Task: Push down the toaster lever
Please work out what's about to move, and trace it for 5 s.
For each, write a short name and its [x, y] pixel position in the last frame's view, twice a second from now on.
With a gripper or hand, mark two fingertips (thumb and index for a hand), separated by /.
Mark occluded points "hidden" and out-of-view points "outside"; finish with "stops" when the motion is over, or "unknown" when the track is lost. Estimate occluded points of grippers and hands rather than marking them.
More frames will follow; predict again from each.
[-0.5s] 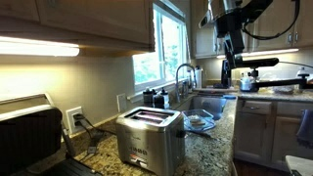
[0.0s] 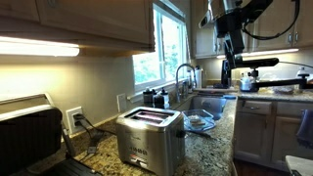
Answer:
black toaster lever: [181, 133] [181, 133] [181, 133] [181, 133] [181, 133] [181, 133] [181, 133] [181, 134] [181, 136] [181, 142] [181, 148]
gripper: [234, 69]/[240, 68] [224, 73]/[227, 74] [210, 91]/[207, 97] [206, 97]/[201, 104] [203, 99]/[198, 107] [194, 112]/[188, 119] [187, 123]/[184, 126] [184, 130]/[184, 131] [185, 137]/[184, 138] [184, 144]/[184, 144] [183, 149]/[183, 149]

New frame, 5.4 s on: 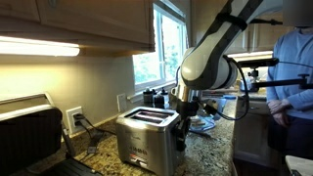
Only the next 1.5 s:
human hand on the left: [287, 123]/[286, 127] [270, 126]/[269, 131] [260, 128]/[260, 133] [257, 128]/[257, 133]
human hand on the right: [274, 101]/[268, 105] [257, 104]/[251, 108] [245, 105]/[240, 109] [241, 106]/[236, 110]
gripper: [182, 146]/[182, 146] [184, 124]/[184, 125] [192, 107]/[190, 111] [208, 102]/[206, 109]

